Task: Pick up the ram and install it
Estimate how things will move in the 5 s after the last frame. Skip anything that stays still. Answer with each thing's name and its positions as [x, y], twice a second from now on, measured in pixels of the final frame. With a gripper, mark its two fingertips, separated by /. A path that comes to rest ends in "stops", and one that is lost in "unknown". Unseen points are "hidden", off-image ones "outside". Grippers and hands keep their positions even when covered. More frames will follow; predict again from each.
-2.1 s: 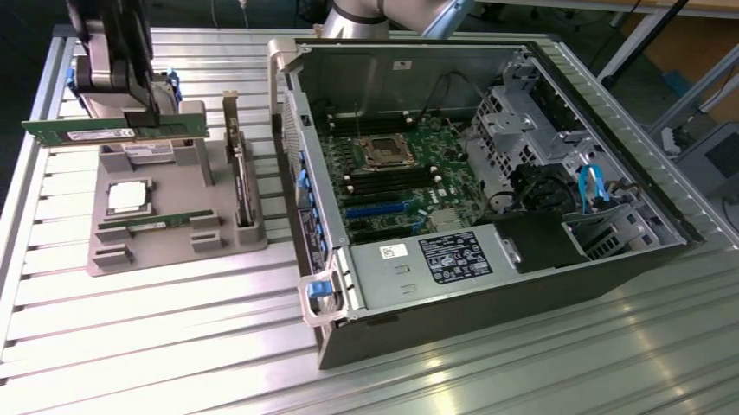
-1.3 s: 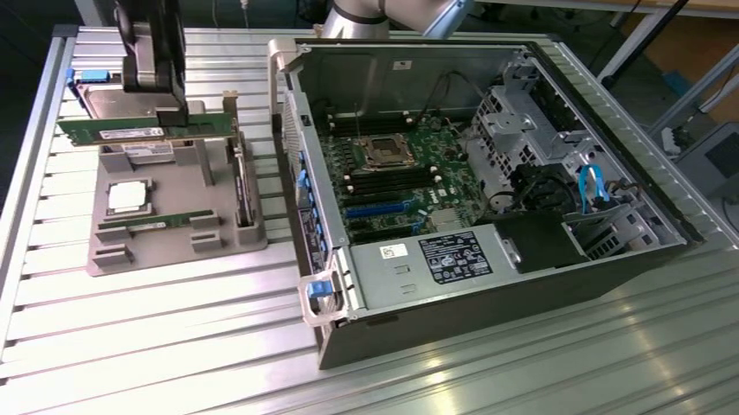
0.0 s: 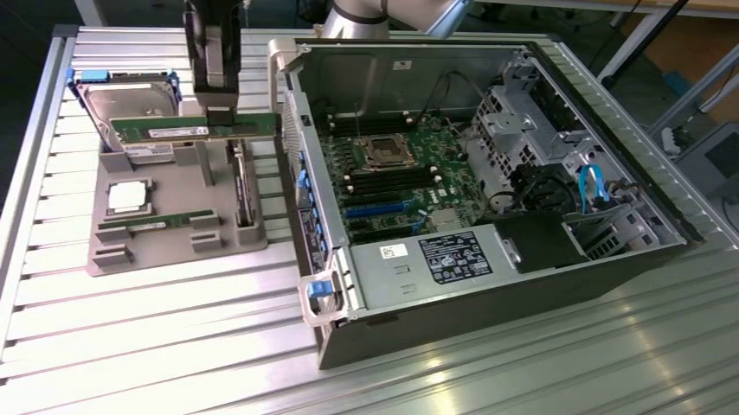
green RAM stick: [195, 128] [217, 128] [239, 128] [261, 128] [279, 129] [296, 129] [314, 130] [331, 130] [341, 130] [350, 130] [359, 130]
black robot gripper: [221, 124]/[221, 119] [241, 124]/[241, 119] [264, 124]/[264, 119] [288, 124]/[288, 119] [304, 125]/[304, 120] [320, 126]/[320, 120] [337, 127]/[336, 121] [353, 128]/[352, 122] [362, 128]/[361, 122] [371, 128]/[370, 122] [381, 128]/[379, 122]

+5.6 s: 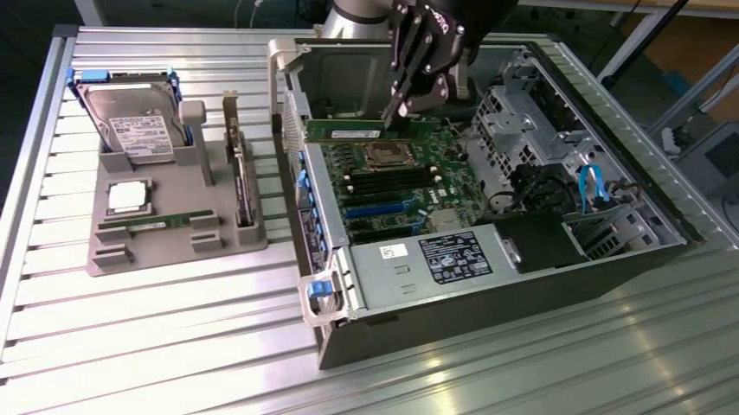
green RAM stick: [371, 130] [378, 131] [385, 133] [397, 132] [410, 131] [423, 131] [435, 130] [436, 130] [436, 128] [434, 124] [430, 116]
black robot gripper: [391, 128]/[390, 122] [398, 129]/[397, 123] [404, 130]/[403, 124] [417, 129]/[415, 124] [429, 129]/[428, 123] [441, 128]/[440, 122] [454, 127]/[453, 121] [455, 127]/[453, 121] [454, 125]/[453, 119] [453, 121]/[451, 115] [448, 112]/[447, 106]

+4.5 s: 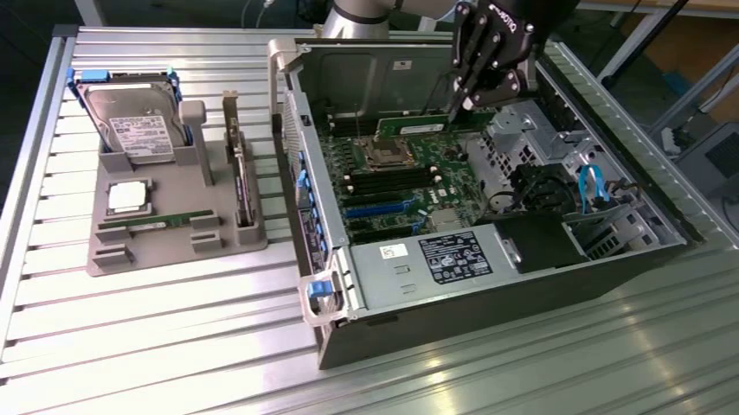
green RAM stick: [434, 124] [430, 116] [427, 111] [425, 106] [423, 101] [423, 97] [423, 98] [422, 100] [420, 104] [417, 108] [416, 112]
black robot gripper: [453, 121]/[451, 115] [448, 112]/[447, 106] [446, 107]/[445, 101] [443, 102]/[442, 96] [441, 98]/[440, 92] [440, 93]/[439, 89] [440, 95]/[439, 90] [439, 97]/[438, 92] [437, 101]/[436, 96] [435, 105]/[434, 100] [433, 108]/[432, 104]

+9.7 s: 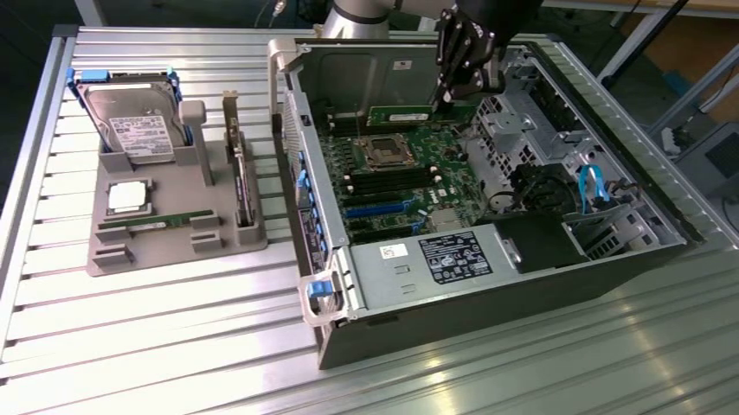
green RAM stick: [420, 115] [416, 125] [412, 134] [410, 139] [408, 145] [405, 152] [403, 157] [401, 161] [400, 165] stops
black robot gripper: [438, 112]/[436, 107] [433, 121]/[432, 117] [428, 131]/[427, 126] [426, 135]/[425, 131] [424, 141]/[423, 137] [421, 148]/[420, 144] [418, 153]/[417, 149] [416, 157]/[415, 153] [415, 162]/[414, 157] stops

